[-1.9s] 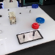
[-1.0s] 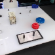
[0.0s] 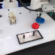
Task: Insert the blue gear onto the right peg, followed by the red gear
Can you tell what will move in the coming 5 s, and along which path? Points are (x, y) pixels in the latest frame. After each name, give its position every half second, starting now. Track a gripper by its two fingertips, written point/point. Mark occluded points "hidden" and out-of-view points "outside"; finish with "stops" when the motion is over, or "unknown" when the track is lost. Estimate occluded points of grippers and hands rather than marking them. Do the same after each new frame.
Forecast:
blue gear: (40, 20) (40, 20) (40, 20) (41, 20) (42, 19) (44, 17) (41, 20) (38, 23) (37, 26) (36, 28) (35, 29)
robot gripper: (39, 18)/(51, 17) (37, 21)/(49, 19) (36, 22)/(47, 20) (37, 22)/(45, 20) (38, 21)/(47, 19) (39, 19)/(48, 17) (36, 22)/(46, 20) (33, 25)/(44, 23) (31, 28)/(43, 26) (30, 30)/(42, 27) (29, 31)/(41, 29)

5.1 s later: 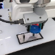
blue gear: (35, 29) (35, 30) (35, 31) (35, 31) (35, 31) (35, 31) (35, 32) (35, 31) (34, 33) (34, 35) (34, 35)
robot gripper: (29, 31)/(41, 29) (29, 32)/(41, 30) (29, 33)/(41, 31) (29, 33)/(41, 31) (29, 33)/(41, 31) (29, 33)/(41, 31) (29, 34)/(41, 31) (29, 34)/(41, 31) (28, 35)/(40, 33) (27, 37)/(41, 34) (26, 34)/(42, 31)

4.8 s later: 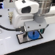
red gear: hidden (35, 26) (35, 26) (35, 26) (35, 26) (35, 26) (35, 26) (36, 24) (36, 26) (36, 28) (35, 31)
robot gripper: (26, 37)/(42, 34) (27, 30)/(42, 27) (27, 26)/(42, 23) (27, 27)/(41, 24) (27, 28)/(40, 25) (28, 28)/(40, 25) (31, 27)/(38, 26) (32, 26)/(40, 24) (31, 27)/(40, 26) (31, 29)/(40, 28) (30, 32)/(40, 30)

